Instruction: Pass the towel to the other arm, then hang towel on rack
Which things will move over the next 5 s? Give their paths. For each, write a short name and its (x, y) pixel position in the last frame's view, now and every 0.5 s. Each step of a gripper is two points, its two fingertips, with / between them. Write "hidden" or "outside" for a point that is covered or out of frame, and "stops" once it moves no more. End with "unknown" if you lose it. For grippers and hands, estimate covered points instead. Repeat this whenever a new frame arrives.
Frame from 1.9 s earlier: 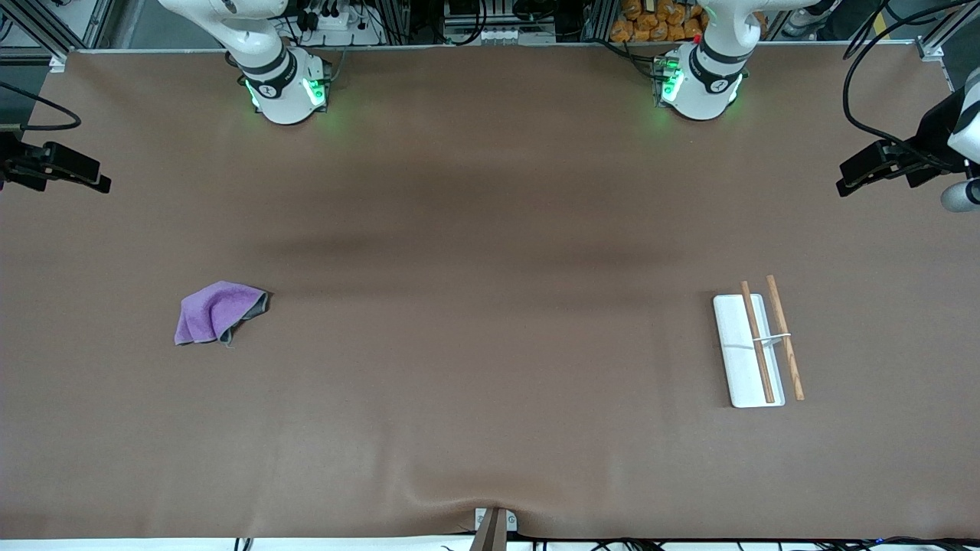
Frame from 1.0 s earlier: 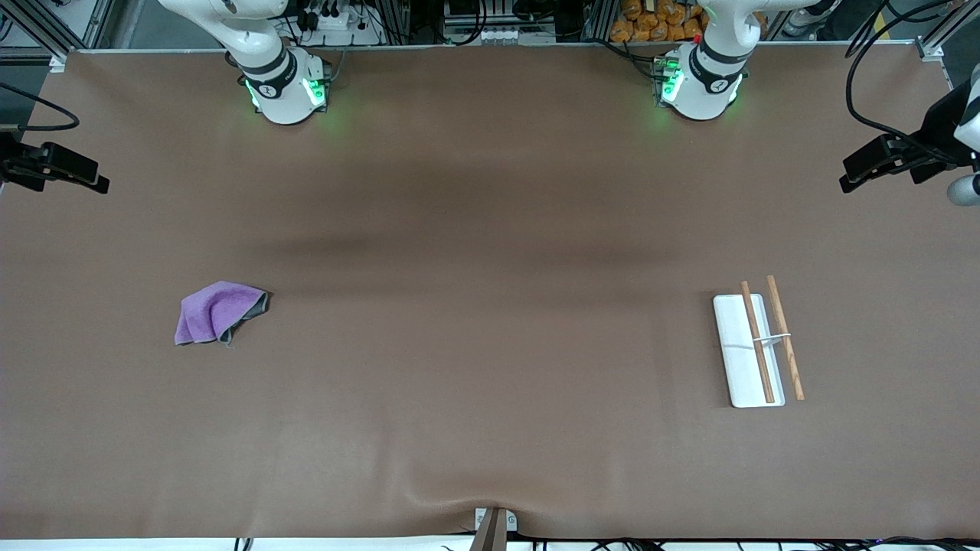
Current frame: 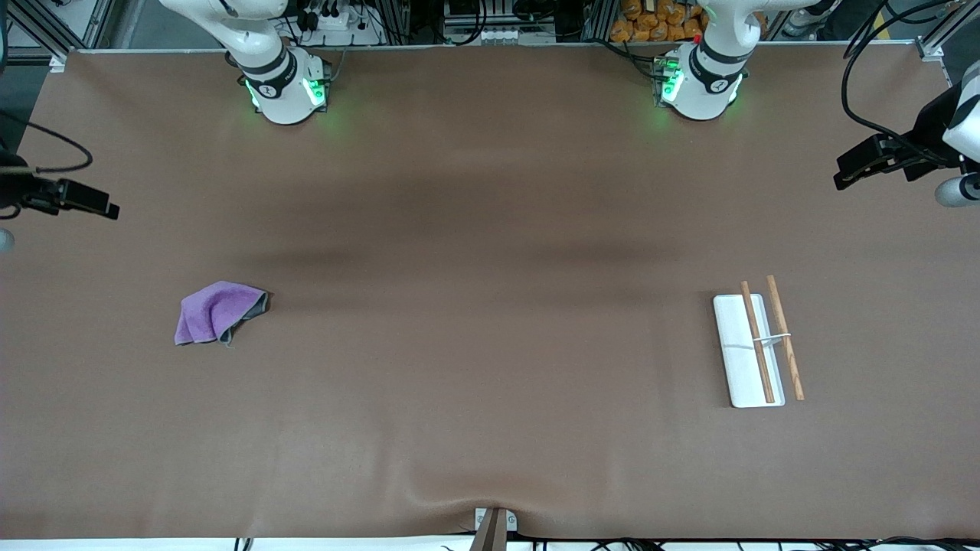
purple towel: (219, 312) (219, 312) (219, 312) (219, 312) (219, 312) (219, 312) (217, 311) (218, 311) (251, 312) (300, 311) (397, 296)
robot's left gripper: (839, 184)/(903, 176) (838, 185)/(902, 176) (837, 185)/(900, 177) (836, 185)/(900, 177) (836, 185)/(900, 177) (836, 185)/(899, 177) (833, 186)/(896, 178) (832, 186)/(895, 178) (831, 186)/(894, 178) (825, 198)/(887, 190) (811, 236)/(871, 229)
robot's right gripper: (61, 210)/(116, 213) (75, 234)/(125, 240) (113, 265)/(157, 272) (146, 291)/(186, 298) (175, 303)/(212, 309) (181, 298)/(218, 304) (195, 299)/(211, 302) (203, 300)/(204, 300) (202, 291)/(202, 291) (283, 290)/(284, 290) (385, 274)/(386, 273)

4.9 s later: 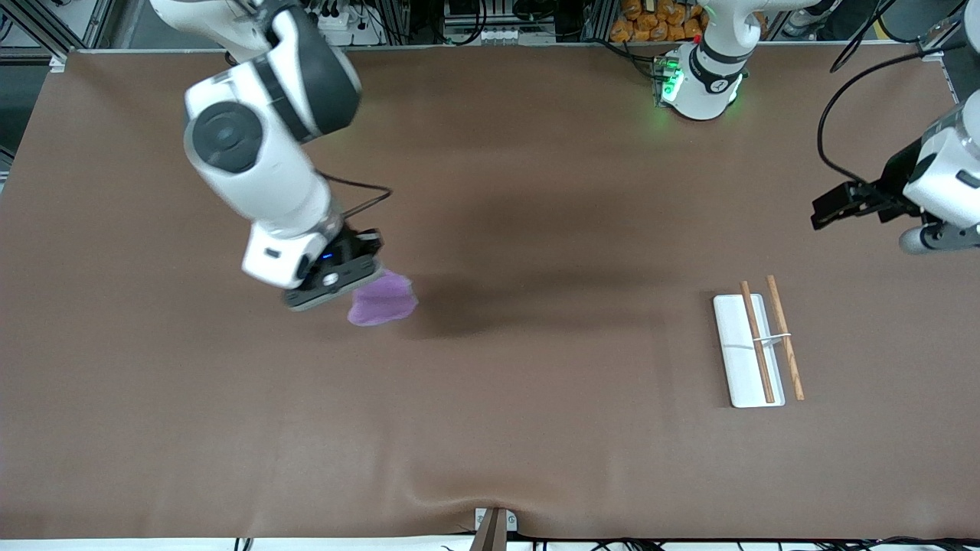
purple towel: (381, 298) (440, 288) (498, 277) (537, 272) stops
robot's left gripper: (817, 224)/(877, 217) (772, 261)/(827, 254) (697, 282)/(745, 266) (646, 289)/(684, 263) (610, 293)/(634, 253) (575, 293)/(587, 247) (572, 286)/(578, 239) (575, 285)/(579, 236) (577, 286)/(578, 239) (573, 282)/(574, 248) (567, 279)/(567, 244)
robot's right gripper: (356, 275)/(357, 275) (465, 268)/(466, 268) (518, 254)/(519, 254) (531, 253)/(532, 252) (537, 249)/(537, 248) stops

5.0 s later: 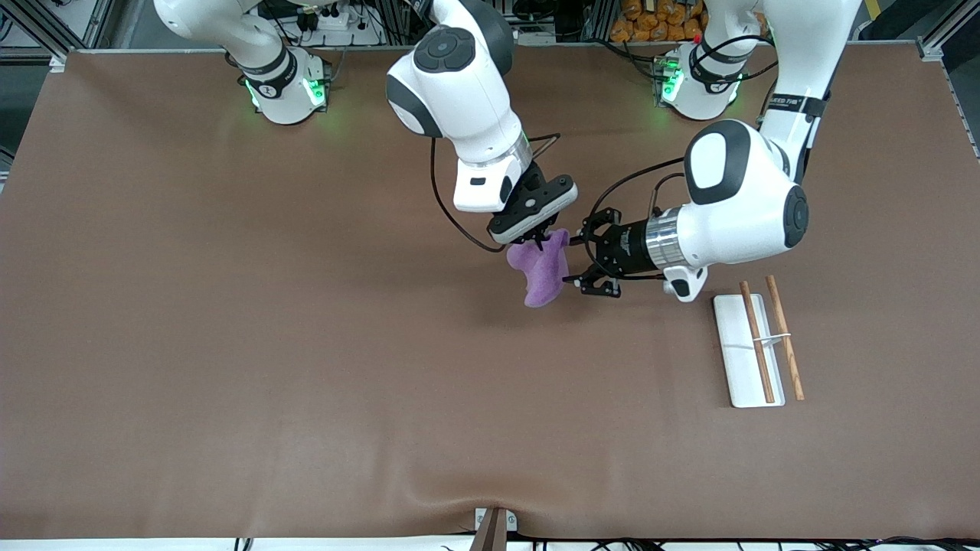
purple towel: (539, 266) (537, 266) (538, 268) (540, 271) (588, 278) (640, 286) (697, 313) (748, 319) (762, 323) (774, 327) (768, 329)
robot's left gripper: (566, 279)/(567, 244) (558, 271)/(559, 243) (559, 260)/(559, 259) (561, 264)/(561, 264) (604, 276)/(604, 275) (659, 285)/(660, 284) (713, 304)/(714, 304) (776, 319)/(777, 319) (811, 325)/(811, 325) (833, 328)/(834, 328) (847, 330)/(848, 330)
robot's right gripper: (542, 245)/(543, 245) (542, 245)/(543, 245) (543, 245)/(544, 245) (543, 245)/(544, 245) (539, 251)/(559, 237) (523, 256)/(568, 227) (502, 275)/(549, 248) (386, 346)/(439, 332) (231, 394)/(282, 398) (193, 347)/(242, 355) (193, 287)/(242, 291)

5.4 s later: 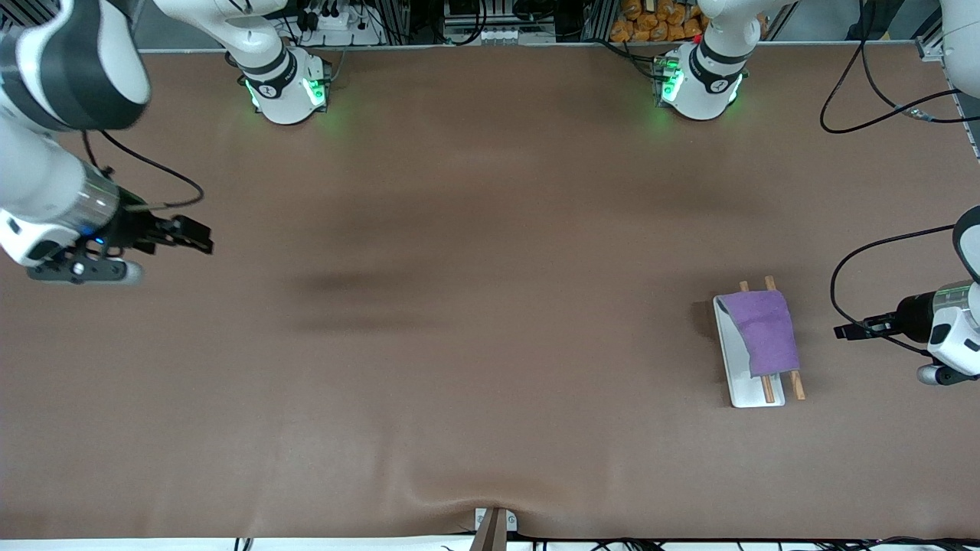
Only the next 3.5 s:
robot's left gripper: (840, 333)/(860, 328) (829, 339)/(869, 331) (806, 319)/(856, 308) (831, 290)/(886, 279) (819, 238)/(881, 232) (829, 218)/(891, 210) (827, 200)/(890, 192) (826, 186)/(890, 180)
robot's right gripper: (157, 249)/(210, 249) (113, 192)/(169, 192) (74, 178)/(134, 180) (68, 169)/(130, 170) (71, 184)/(134, 182) (86, 197)/(145, 200) (86, 196)/(146, 199) (75, 195)/(135, 199)

